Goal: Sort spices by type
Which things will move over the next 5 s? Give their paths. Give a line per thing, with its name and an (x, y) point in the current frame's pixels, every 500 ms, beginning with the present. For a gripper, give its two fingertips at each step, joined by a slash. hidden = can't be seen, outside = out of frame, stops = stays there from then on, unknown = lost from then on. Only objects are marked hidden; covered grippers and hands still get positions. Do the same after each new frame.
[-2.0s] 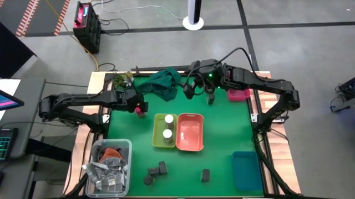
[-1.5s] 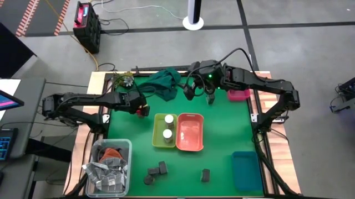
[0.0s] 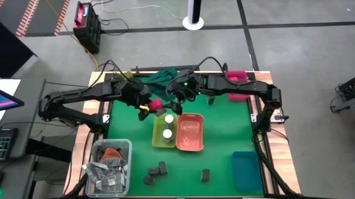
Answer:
pink-capped spice jar: (158, 107) (162, 107) (164, 105) (165, 104) (165, 102) (186, 87) hidden hidden (233, 88) (233, 88) (230, 86)
robot's left gripper: (155, 105)/(157, 112) (160, 105)/(161, 111) (163, 102)/(164, 109) (163, 102)/(164, 109) (162, 101)/(163, 111) (146, 90)/(152, 100) (137, 83)/(144, 91) (140, 85)/(147, 93) stops
robot's right gripper: (162, 106)/(164, 93) (161, 107)/(162, 94) (161, 107)/(162, 96) (163, 107)/(163, 97) (164, 102)/(165, 93) (181, 90)/(185, 82) (213, 82)/(222, 78) (234, 74)/(243, 75) (239, 75)/(248, 75) (237, 76)/(246, 76) (234, 82)/(243, 81)

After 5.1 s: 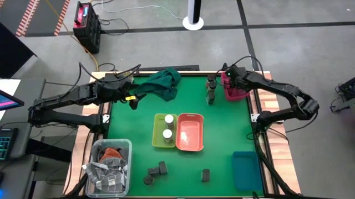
robot's left gripper: (140, 86)/(146, 94) (140, 86)/(146, 94) (140, 87)/(147, 94) (140, 87)/(147, 95) (141, 88)/(147, 96) (141, 89)/(147, 97) (140, 90)/(146, 98) (140, 89)/(146, 98) (141, 92)/(146, 101) stops
robot's right gripper: (234, 82)/(243, 82) (230, 81)/(241, 80) (229, 77)/(240, 75) (206, 76)/(217, 73) (204, 83)/(216, 80) (206, 87)/(218, 84) (206, 89)/(216, 86) (197, 90)/(204, 81) (201, 92)/(204, 81) (200, 93)/(202, 83) (201, 95)/(203, 86)

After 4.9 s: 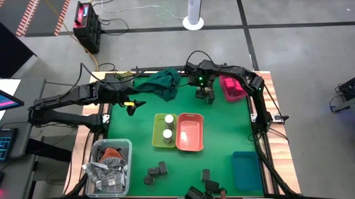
round black-capped spice jar with blue label: (208, 90) (206, 92) (199, 96) (196, 97) (194, 97) (194, 95) (186, 94) (178, 95) (176, 96) (174, 97) (173, 98)
robot's left gripper: (141, 93)/(146, 102) (140, 93)/(145, 102) (137, 91)/(141, 100) (137, 92)/(142, 100) (137, 92)/(142, 100) (137, 91)/(142, 100) (152, 87)/(156, 98) (167, 89)/(168, 101) (175, 89)/(175, 99) (176, 91)/(176, 97) (173, 90)/(175, 96)
robot's right gripper: (201, 95)/(203, 86) (199, 95)/(200, 89) (190, 97)/(190, 93) (193, 96)/(195, 89) (200, 103)/(202, 94) (202, 101)/(203, 95) (190, 100)/(193, 96) (183, 102)/(188, 103) (180, 102)/(185, 104) (178, 102)/(182, 104) (180, 89)/(184, 91)

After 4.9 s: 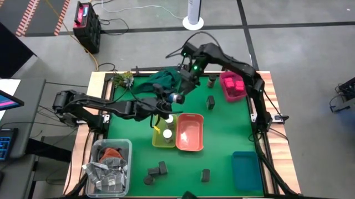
round black-capped spice jar with blue label: (174, 98) (172, 98) (174, 93) (174, 93) (175, 92) (175, 92) (186, 98) (209, 116) (220, 133) hidden (240, 162)
robot's left gripper: (175, 91)/(176, 97) (174, 98)/(176, 104) (178, 95)/(179, 100) (179, 94)/(179, 100) (180, 92)/(180, 98) (180, 91)/(180, 97) (178, 89)/(179, 100) (158, 87)/(163, 95) (159, 97)/(163, 106) (148, 105)/(151, 115) (148, 106)/(151, 116)
robot's right gripper: (178, 92)/(183, 95) (185, 85)/(186, 76) (179, 91)/(178, 80) (177, 96)/(175, 82) (176, 97)/(174, 83) (175, 93)/(174, 84) (181, 94)/(181, 86) (206, 115)/(205, 106) (220, 138)/(225, 130) (239, 155)/(246, 149) (239, 154)/(247, 150)

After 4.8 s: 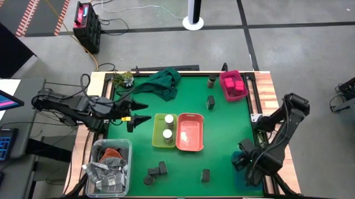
robot's left gripper: (149, 107)/(151, 117) (148, 106)/(151, 116) (149, 108)/(151, 118) (142, 145)/(139, 158) (144, 164)/(139, 180) (150, 175)/(144, 189) (155, 177)/(148, 191) (153, 176)/(148, 187) (153, 177)/(147, 186) stops
robot's right gripper: (239, 156)/(247, 151) (237, 157)/(246, 152) (238, 161)/(248, 155) (240, 143)/(251, 137) (210, 119)/(220, 112) (193, 117)/(203, 110) stops

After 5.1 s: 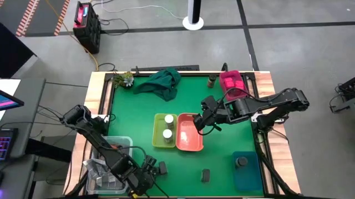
round black-capped jar of yellow-brown spice: (149, 180) (150, 177) (154, 169) (168, 142) (173, 130) (190, 137) (194, 140) (194, 140) (195, 140) (194, 139) (192, 132)
robot's left gripper: (152, 176)/(148, 185) (154, 177)/(150, 185) (159, 167)/(155, 176) (173, 136)/(172, 145) (182, 120)/(181, 128) (182, 115)/(182, 123) (161, 107)/(162, 116) (145, 106)/(147, 114) stops
robot's right gripper: (192, 116)/(202, 109) (192, 117)/(202, 110) (193, 120)/(201, 113) (201, 128)/(208, 119) (212, 144)/(219, 134) (211, 141)/(219, 131) (198, 142)/(202, 130) (201, 144)/(203, 132) (199, 144)/(201, 133) (198, 146)/(199, 135) (202, 140)/(203, 132)

